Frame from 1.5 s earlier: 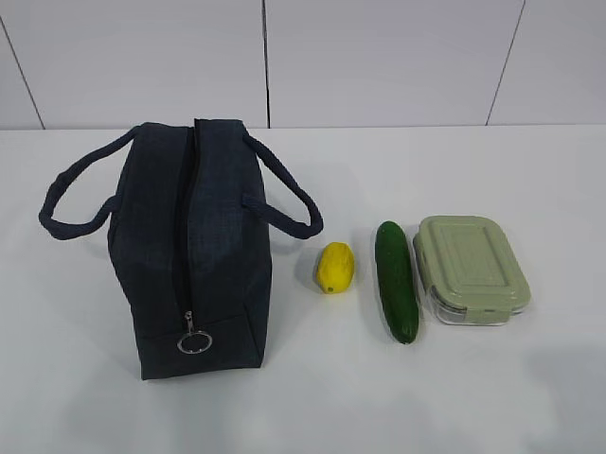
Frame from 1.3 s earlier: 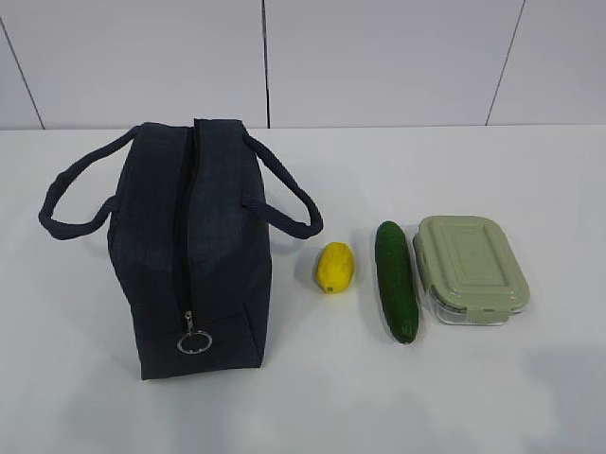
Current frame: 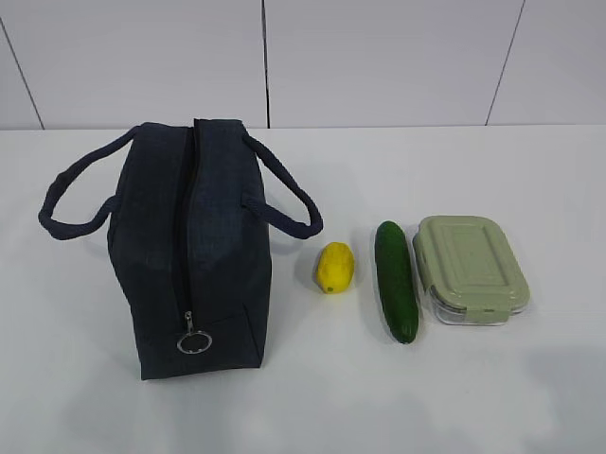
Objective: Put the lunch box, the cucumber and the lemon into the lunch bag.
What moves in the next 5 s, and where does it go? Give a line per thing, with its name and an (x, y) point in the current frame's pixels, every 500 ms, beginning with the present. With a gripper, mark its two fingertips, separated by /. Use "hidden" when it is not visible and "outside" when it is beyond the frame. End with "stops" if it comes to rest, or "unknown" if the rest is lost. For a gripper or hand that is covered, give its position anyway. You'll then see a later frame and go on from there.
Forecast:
robot's right gripper: outside outside (601, 302)/outside (437, 236)/(447, 259) (483, 214)/(498, 231) (553, 249)/(572, 263) (535, 256)/(568, 274) (511, 247)/(539, 264) (500, 253)/(524, 268) (485, 258)/(506, 275) (475, 259)/(494, 278)

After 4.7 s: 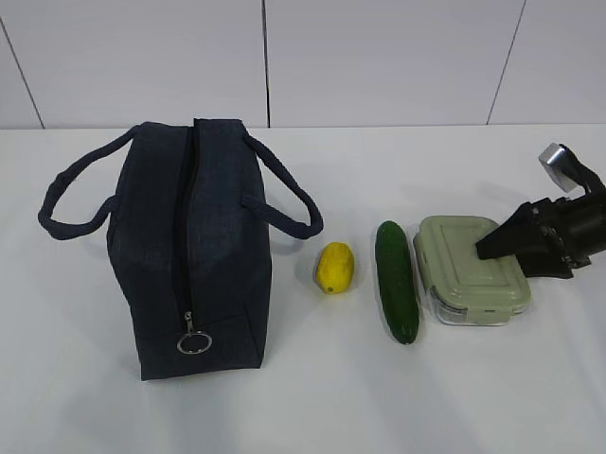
navy lunch bag: (189, 248) (189, 248) (189, 248) (189, 248) (189, 248) (189, 248) (187, 247) (170, 245) (121, 233) (106, 199) (107, 201)
green-lidded lunch box: (471, 270) (469, 270) (463, 271) (459, 271) stops
robot's left gripper: outside outside outside outside outside outside (98, 195)/(125, 197) (106, 229)/(126, 232) (56, 180)/(57, 180) (68, 163)/(69, 164) (75, 167)/(76, 167)
robot's right gripper: (482, 257)/(502, 273) (473, 260)/(491, 279) (476, 260)/(488, 275) stops

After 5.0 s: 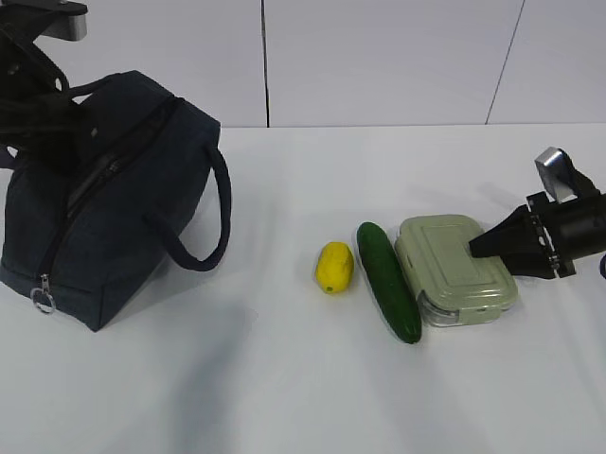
navy lunch bag: (107, 201) (107, 201) (107, 201) (107, 201) (115, 202) (134, 206) (135, 208) (137, 211) (142, 214) (162, 215) (182, 220)
green-lidded lunch box: (456, 270) (457, 257) (457, 228) (436, 186) (384, 161) (307, 164) (267, 166) (253, 184) (241, 198) (224, 191) (219, 192)
robot's left gripper: (75, 167)/(76, 167) (74, 167)/(75, 168) (74, 167)/(75, 168) (74, 167)/(75, 168) (80, 168)/(81, 169) (113, 168)/(114, 168) (120, 166)/(120, 167) (128, 168)/(129, 168) (144, 171)/(144, 171) (177, 178)/(177, 178) (201, 181)/(201, 181)
robot's right gripper: (475, 257)/(486, 273) (476, 241)/(488, 256) (476, 223)/(488, 240) (471, 173)/(482, 191) (393, 146)/(404, 165) (328, 148)/(339, 168) (279, 151)/(292, 172) (276, 168)/(289, 187) (247, 191)/(259, 210) (235, 180)/(248, 198) (237, 173)/(252, 188)

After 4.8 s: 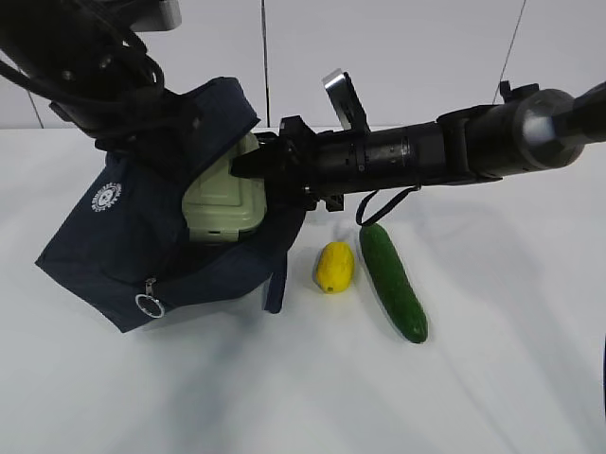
navy lunch bag: (174, 216) (193, 227) (199, 232) stops
green-lidded lunch box: (214, 187) (227, 200) (226, 215) (210, 231) (210, 236) stops
green cucumber: (392, 282) (392, 282) (392, 282) (393, 282) (393, 282) (395, 282) (397, 283) (397, 281) (393, 233) (334, 197) (283, 216)
robot's left gripper: (188, 177)/(188, 177) (221, 195)/(222, 195) (225, 198)/(226, 198) stops
robot's right gripper: (230, 170)/(244, 187) (244, 183)/(261, 197) (245, 210)/(262, 224) (260, 193)/(276, 213) (344, 179)/(364, 190) (383, 237)/(411, 235) (371, 260)/(400, 256) (369, 279)/(395, 276) (368, 227)/(388, 227) (310, 185)/(325, 195) (255, 198)/(268, 210)

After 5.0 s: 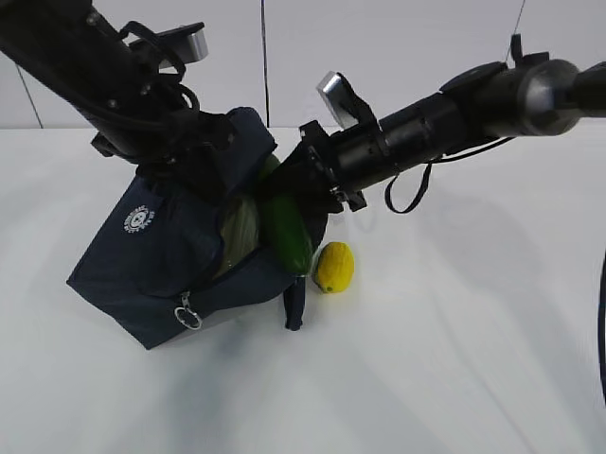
green cucumber: (283, 216) (250, 208) (239, 213) (235, 218) stops
yellow lemon: (334, 268) (334, 268) (334, 268) (334, 268) (334, 268) (334, 268) (334, 268) (334, 268) (334, 268) (337, 261) (360, 201)
robot's right gripper: (255, 198)/(268, 210) (226, 182)/(239, 202) (216, 182)/(233, 207) (220, 168)/(237, 194) (235, 182)/(251, 206) (307, 177)/(321, 200) (352, 208)/(378, 220) (325, 251)/(358, 253) (319, 262)/(353, 266) (320, 270)/(345, 273) (345, 215)/(365, 215)

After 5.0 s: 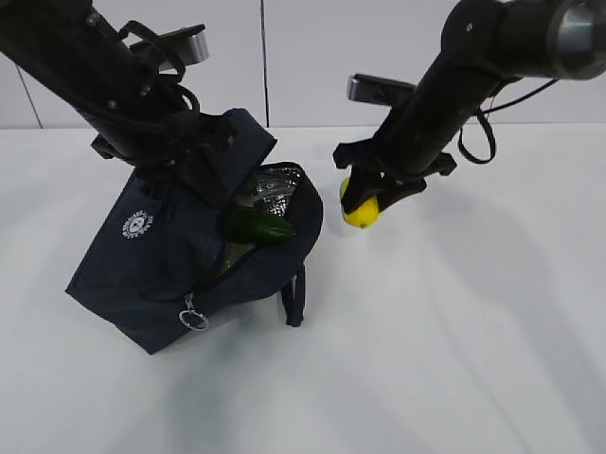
navy lunch bag: (195, 235) (195, 235) (195, 235) (194, 236) (194, 236) (194, 236) (196, 235) (243, 214) (290, 194) (309, 193) (315, 200)
green-lidded lunch box: (204, 242) (204, 242) (204, 242) (204, 242) (204, 242) (204, 242) (207, 241) (249, 223) (291, 206) hidden hidden
green cucumber: (238, 221) (238, 222) (238, 224) (238, 224) (238, 224) (238, 225) (236, 225) (267, 196) (297, 168) hidden hidden
yellow lemon: (360, 201) (297, 164) (275, 194) (271, 205) (272, 204) (273, 204) (272, 204) (299, 168) (326, 132) hidden hidden
robot's left gripper: (224, 203)/(225, 203) (224, 204)/(225, 204) (223, 205)/(224, 205) (223, 205)/(224, 205) (223, 206)/(224, 206) (223, 206)/(223, 206) (222, 207)/(223, 207) (238, 191)/(239, 191) (289, 151)/(289, 151) (299, 189)/(300, 188) (288, 191)/(316, 178)
robot's right gripper: (345, 215)/(365, 215) (284, 170)/(302, 175) (258, 185)/(281, 195) (263, 184)/(287, 194) (307, 189)/(330, 201) (304, 223)/(325, 236) (289, 240)/(291, 242) (310, 190)/(311, 190) (346, 115)/(347, 116) (357, 134)/(357, 134) (342, 130)/(360, 136)

